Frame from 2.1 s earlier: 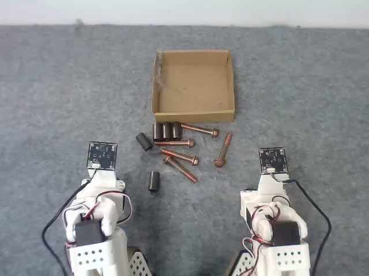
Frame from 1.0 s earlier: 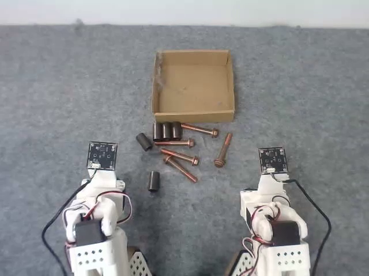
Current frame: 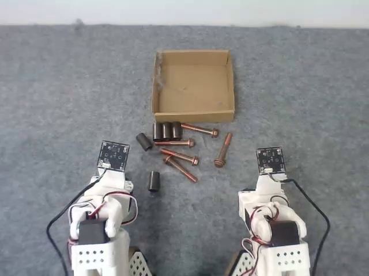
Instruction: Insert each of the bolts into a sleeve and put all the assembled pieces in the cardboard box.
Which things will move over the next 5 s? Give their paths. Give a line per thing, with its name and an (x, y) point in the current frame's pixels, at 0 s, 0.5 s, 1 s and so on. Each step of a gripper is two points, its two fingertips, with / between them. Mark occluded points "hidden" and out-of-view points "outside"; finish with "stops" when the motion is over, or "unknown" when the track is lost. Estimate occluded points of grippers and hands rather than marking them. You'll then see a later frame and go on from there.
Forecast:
left gripper: (116, 185)/(122, 186) (119, 177)/(125, 178) (105, 179)/(110, 179) (91, 180)/(96, 180) (79, 182)/(84, 180) (79, 181)/(84, 179) (80, 174)/(85, 173) (83, 172)/(88, 171) stops
right gripper: (250, 193)/(255, 192) (248, 183)/(254, 182) (227, 183)/(234, 180) (206, 182)/(214, 178) (183, 180)/(193, 176) (150, 177)/(167, 171) (146, 182)/(164, 175) (146, 185)/(164, 178) (148, 182)/(163, 178) (148, 182)/(160, 179) (190, 179)/(202, 178)

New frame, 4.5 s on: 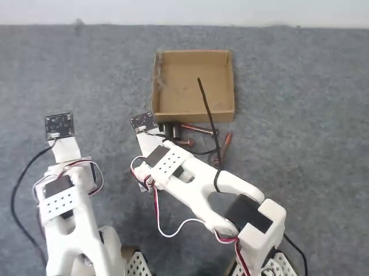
black metal sleeve: hidden hidden hidden (280, 177) (283, 180) (284, 182) stops
copper flange bolt: (180, 168) (180, 168) (180, 168) (180, 168) (180, 168) (180, 168) (180, 168) (180, 169) (180, 169) (180, 169) (175, 175)
left gripper: (83, 172)/(88, 171) (85, 173)/(91, 172) (88, 173)/(93, 172) (90, 173)/(96, 172) (127, 170)/(141, 168) (154, 169)/(174, 165) (162, 172)/(182, 165) (163, 173)/(183, 167) (166, 172)/(184, 166) (170, 171)/(184, 166) (171, 170)/(179, 168)
right gripper: (148, 182)/(160, 179) (190, 179)/(202, 178) (233, 176)/(244, 177) (275, 173)/(287, 177) (278, 176)/(289, 179) (279, 179)/(290, 182) stops

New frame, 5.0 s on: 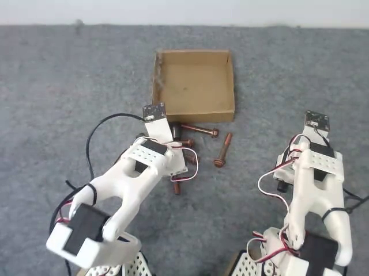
black metal sleeve: (284, 183) (284, 183) (284, 183) (284, 183) (284, 183) (284, 183) hidden hidden hidden (237, 78) (228, 97)
copper flange bolt: (175, 175) (169, 176) (162, 178) (159, 178) (161, 178) (157, 176) (142, 174) stops
left gripper: (171, 170)/(179, 168) (165, 170)/(173, 170) (159, 171)/(166, 171) (156, 170)/(163, 171) (158, 170)/(165, 170) (153, 168)/(160, 169) (138, 167)/(145, 166) stops
right gripper: (278, 180)/(290, 183) (278, 180)/(290, 183) (278, 180)/(290, 183) (278, 180)/(290, 183) (278, 180)/(290, 183) (280, 173)/(292, 176) (284, 157)/(296, 160) (273, 98)/(285, 100) (252, 87)/(264, 87) (231, 75)/(244, 75) (222, 95)/(235, 94)

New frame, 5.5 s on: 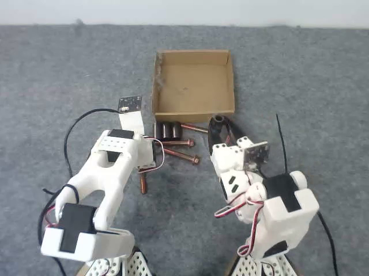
black metal sleeve: (218, 122) (213, 133) (212, 133) (212, 133) (212, 133) (212, 133) (212, 133) (212, 133) (212, 133) hidden hidden
copper flange bolt: (142, 174) (142, 174) (141, 162) (143, 138) hidden hidden (184, 93) (199, 93) (207, 101) (211, 105) (211, 107)
left gripper: (138, 167)/(145, 166) (138, 167)/(145, 166) (137, 155)/(144, 154) (138, 124)/(145, 123) (142, 99)/(149, 98) (159, 94)/(167, 94) (176, 89)/(184, 91) (196, 88)/(204, 90) (204, 97)/(212, 100) (208, 101)/(216, 104) (208, 103)/(216, 106)
right gripper: (212, 122)/(224, 120) (206, 133)/(219, 131) stops

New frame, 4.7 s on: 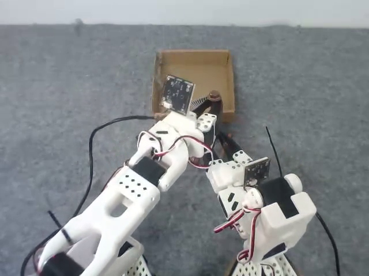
black metal sleeve: hidden hidden hidden hidden hidden (214, 134) (216, 134) (215, 135) (214, 135) (220, 122) (226, 108)
copper flange bolt: (213, 103) (210, 109) (209, 113) (209, 117) (210, 124) (212, 131) (216, 134) (215, 135) (214, 135) (220, 123) (226, 109)
left gripper: (210, 99)/(218, 102) (207, 105)/(215, 108) (206, 110)/(214, 112) (206, 114)/(213, 117) (206, 121)/(214, 124) (200, 126)/(213, 132) (203, 128)/(222, 139) (184, 120)/(207, 129) (147, 119)/(173, 124) (127, 132)/(145, 135) (112, 146)/(122, 148)
right gripper: (206, 135)/(219, 132) (205, 135)/(218, 132) (205, 135)/(218, 133) (205, 135)/(218, 133) (206, 135)/(218, 133) (207, 135)/(219, 133) (209, 135)/(222, 132) (209, 135)/(222, 132) (208, 135)/(221, 132) (213, 121)/(227, 118) (219, 105)/(233, 102)

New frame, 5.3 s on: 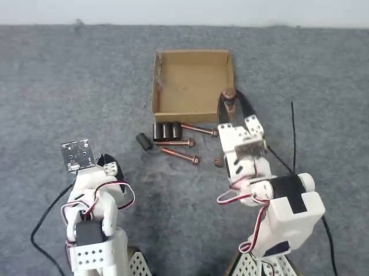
black metal sleeve: (229, 99) (222, 72) hidden hidden hidden hidden (223, 96) (223, 97) hidden hidden hidden
copper flange bolt: (230, 101) (223, 74) hidden hidden hidden (223, 93) (223, 95) (222, 95) hidden hidden hidden
right gripper: (223, 95)/(236, 93) (215, 67)/(228, 64) (216, 72)/(228, 69) (216, 76)/(228, 74) (216, 86)/(228, 84) (216, 91)/(228, 89) (216, 93)/(229, 90) (212, 84)/(227, 81) (198, 85)/(213, 82) (194, 89)/(209, 85) (182, 114)/(197, 109)

